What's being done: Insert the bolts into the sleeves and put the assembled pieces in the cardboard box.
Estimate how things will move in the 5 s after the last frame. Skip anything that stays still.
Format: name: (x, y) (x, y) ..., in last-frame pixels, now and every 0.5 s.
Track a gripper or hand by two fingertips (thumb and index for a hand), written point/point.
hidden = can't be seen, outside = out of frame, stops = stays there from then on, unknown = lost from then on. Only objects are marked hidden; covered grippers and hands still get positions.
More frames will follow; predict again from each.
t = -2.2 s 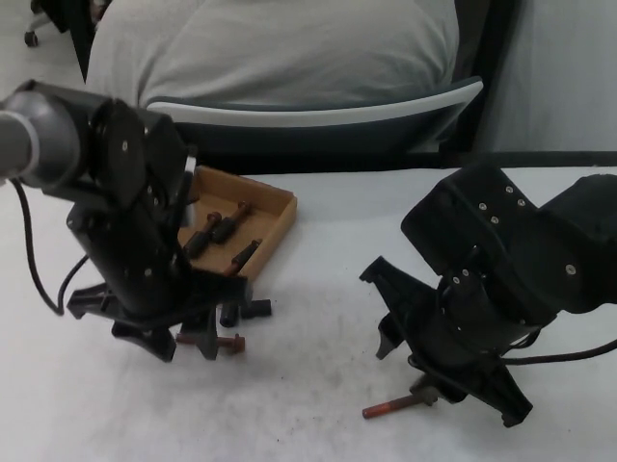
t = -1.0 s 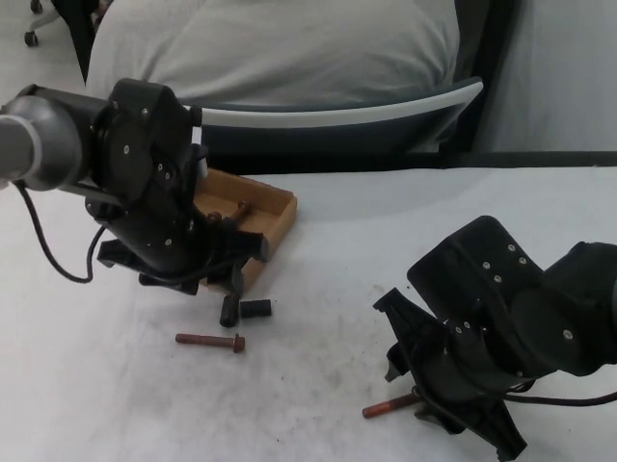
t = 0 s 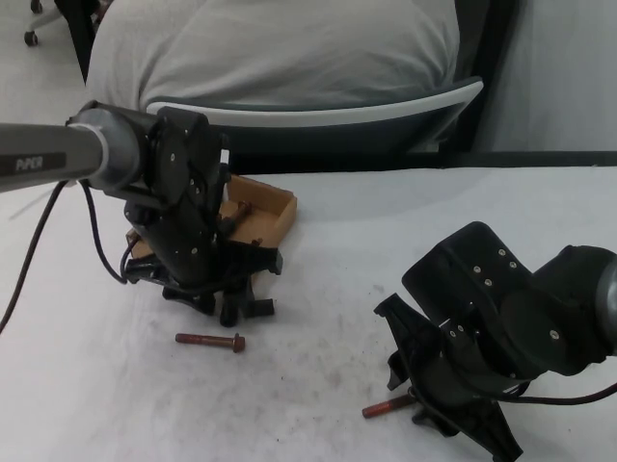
rusty flange bolt: (400, 403) (413, 407) (425, 410) (428, 378) (431, 346) (439, 310) (455, 286) (445, 292) (441, 291) (418, 314) (393, 320)
black cylindrical sleeve: (230, 311) (232, 312) (233, 314) (233, 314) (233, 314) (233, 314) (233, 315) (232, 319) hidden (274, 387) (282, 407)
left gripper: (210, 314)/(251, 314) (216, 292)/(242, 293) (222, 269)/(233, 271) (216, 286)/(237, 288) (211, 302)/(240, 305) (207, 317)/(243, 320) (218, 320)/(248, 325) (228, 318)/(241, 316) (239, 238)/(250, 233) (272, 346)/(270, 326) (298, 426)/(286, 393)
right gripper: (390, 388)/(414, 421) (405, 388)/(422, 411) (420, 389)/(430, 400) (421, 357)/(429, 371) (422, 324)/(428, 341) (428, 289)/(431, 308) (444, 262)/(443, 279) (434, 268)/(433, 287) (429, 266)/(428, 286) (407, 291)/(405, 310) (382, 299)/(379, 318)

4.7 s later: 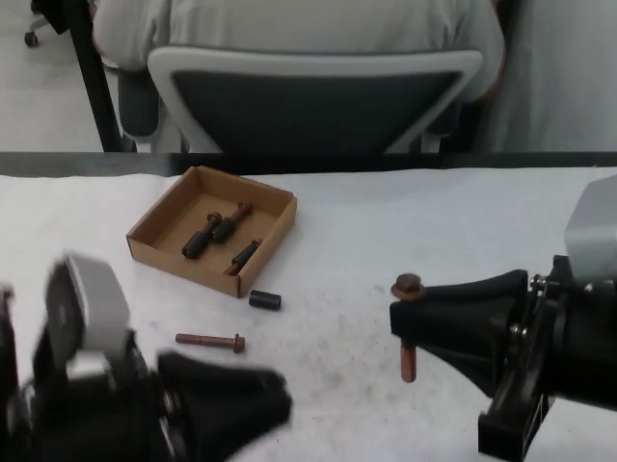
rusty flange bolt: (408, 326) (384, 316) (345, 296) (334, 287) (329, 274) (314, 236) (246, 216) (205, 214) (202, 218) (193, 197) (175, 208)
black cylindrical sleeve: (274, 387) (287, 421) (313, 384) (327, 356) (330, 325) (317, 288) (250, 238) (206, 214) (202, 216) (194, 193) (176, 201)
left gripper: (287, 408)/(280, 381) (306, 438)/(290, 401) (330, 399)/(314, 365) (346, 369)/(326, 336) (350, 335)/(326, 307) (338, 295)/(313, 272) (265, 237)/(248, 218) (212, 215)/(211, 200) (198, 225)/(214, 217) (187, 198)/(202, 197) (168, 205)/(183, 204)
right gripper: (397, 303)/(393, 322) (372, 295)/(369, 315) (331, 276)/(329, 296) (320, 268)/(318, 288) (317, 255)/(315, 276) (324, 243)/(311, 277) (350, 269)/(335, 301) (357, 316)/(356, 337) (349, 347)/(361, 360) (322, 287)/(334, 301) (279, 260)/(288, 277)

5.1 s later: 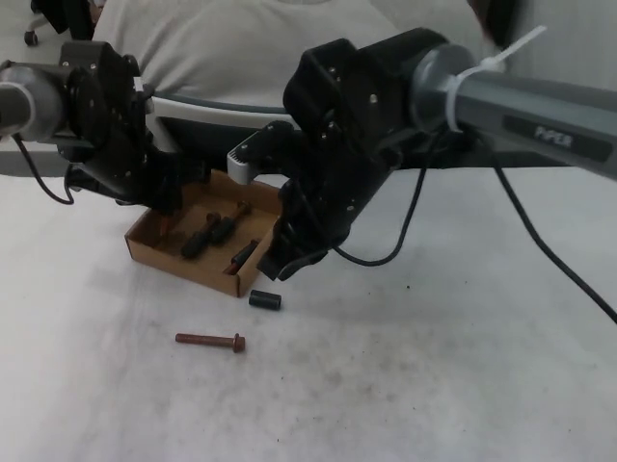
rusty flange bolt: (171, 212) hidden hidden hidden hidden (192, 231) hidden hidden hidden hidden hidden
rusty flange bolt: (211, 342) (211, 342) (211, 342) (218, 341) (235, 341) (252, 340) (252, 340) (242, 343) (194, 356) (166, 365) (166, 365)
black cylindrical sleeve: (173, 205) hidden hidden hidden hidden (194, 227) hidden hidden hidden hidden hidden
left gripper: (164, 209)/(178, 208) (182, 241)/(193, 233) (199, 274)/(208, 258) (203, 298)/(211, 276) (187, 308)/(196, 283) (170, 319)/(180, 290) (222, 334)/(228, 311) (256, 346)/(260, 325) (221, 347)/(227, 312) (198, 360)/(205, 314) (186, 371)/(194, 339)
right gripper: (270, 256)/(279, 274) (268, 270)/(278, 293) (265, 283)/(276, 312) (268, 293)/(280, 325) (279, 296)/(290, 327) (290, 298)/(301, 330) (362, 251)/(372, 273) (420, 211)/(429, 227) (418, 205)/(428, 220) (406, 207)/(417, 222) (390, 215)/(402, 231)
hand on the left: outside outside outside outside outside (0, 316)/(12, 323) (85, 306)/(127, 319) (152, 298)/(220, 316) outside outside outside

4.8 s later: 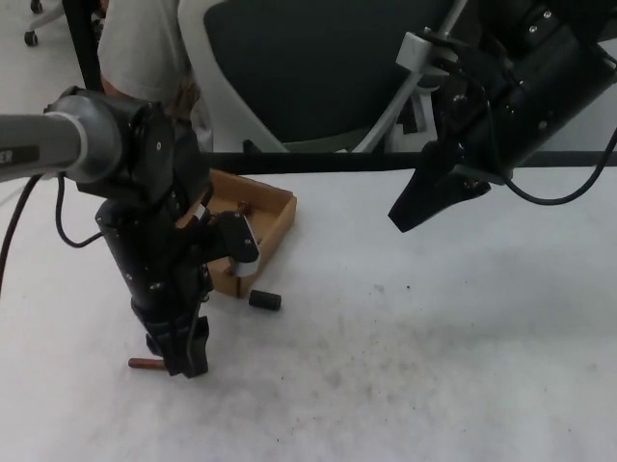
rusty flange bolt: (166, 365) (166, 365) (166, 365) (164, 386) (168, 395) (146, 380) (148, 372) (151, 301) (152, 272) stops
black cylindrical sleeve: (265, 300) (265, 300) (265, 300) (265, 300) (265, 300) (265, 301) (353, 352) (395, 374) (393, 374) (387, 376) (380, 378)
left gripper: (195, 376)/(202, 331) (173, 364)/(180, 351) (174, 393)/(178, 347) (175, 396)/(179, 377) (181, 401)/(182, 384) (160, 386)/(166, 365) (167, 372)/(168, 351) (163, 294)/(161, 275) (164, 263)/(159, 244) stops
right gripper: (390, 215)/(402, 230) (390, 217)/(402, 232) (390, 217)/(402, 232) (389, 233)/(400, 248) (381, 231)/(392, 246) (341, 280)/(353, 295) (355, 264)/(371, 289) (401, 318)/(391, 323) (435, 350)/(360, 352) (420, 352)/(358, 375) (406, 354)/(357, 399)
hand on the right: outside outside (121, 2)/(87, 2) (112, 3)/(85, 5) (193, 43)/(190, 60) (284, 269)/(250, 286) (333, 82)/(329, 73) (335, 96)/(328, 89) (391, 319)/(429, 385) (373, 294)/(384, 345) (355, 270)/(340, 305)

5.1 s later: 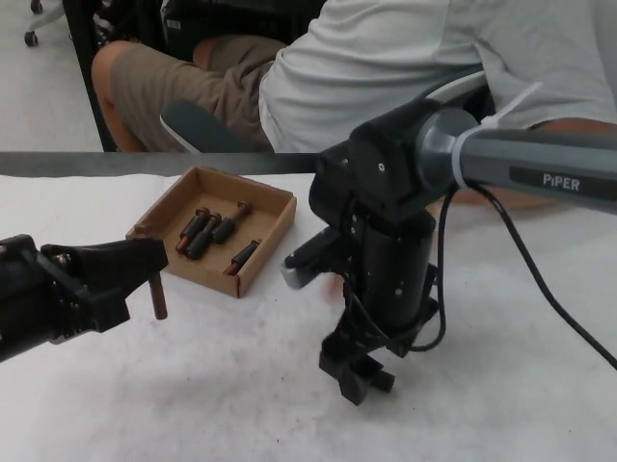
rusty flange bolt: (152, 272) (176, 278) (185, 280) (185, 280) (185, 280) (185, 280) (185, 280) (181, 255) (156, 239) (152, 252) (154, 269)
black cylindrical sleeve: (379, 378) (382, 384) (423, 390) (462, 394) (462, 394) (433, 366) (390, 324) stops
left gripper: (164, 263)/(159, 244) (187, 270)/(182, 250) (197, 272)/(192, 252) (197, 272)/(192, 252) (197, 272)/(192, 252) (197, 272)/(192, 252) (197, 272)/(192, 252) (193, 248)/(187, 228) (172, 235)/(163, 211) (169, 249)/(160, 225) (171, 266)/(164, 244)
right gripper: (403, 354)/(357, 403) (413, 367)/(368, 417) (416, 380)/(375, 426) (430, 384)/(389, 427) (469, 375)/(421, 419) (479, 374)/(427, 418) (474, 371)/(427, 417) (451, 357)/(416, 409) (427, 321)/(440, 364) (418, 305)/(443, 343) (414, 294)/(438, 331)
hand on the right: (352, 265)/(331, 296) (376, 275)/(351, 292) (366, 238)/(347, 244) (381, 225)/(378, 246) (465, 296)/(487, 369) (476, 261)/(466, 317) (408, 158)/(400, 162) (359, 146)/(345, 136) (355, 150)/(342, 141) stops

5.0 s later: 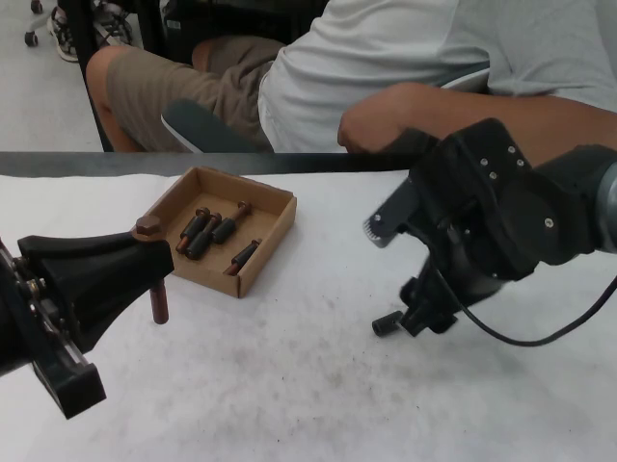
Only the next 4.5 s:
rusty flange bolt: (154, 269) (154, 269) (154, 269) (154, 269) (154, 269) (163, 275) (171, 293) (173, 298) stops
left gripper: (171, 266)/(164, 244) (171, 266)/(164, 244) (171, 266)/(164, 244) (171, 266)/(164, 244) (171, 266)/(164, 244) (180, 273)/(172, 250) (188, 290)/(181, 268) (190, 295)/(183, 272) stops
right gripper: (414, 294)/(438, 331) (400, 264)/(424, 304) (364, 200)/(383, 237) (380, 258)/(406, 294) (397, 294)/(419, 330) (397, 329)/(413, 374) (389, 320)/(398, 368) (384, 319)/(390, 354) (379, 322)/(385, 343) (364, 314)/(373, 335)

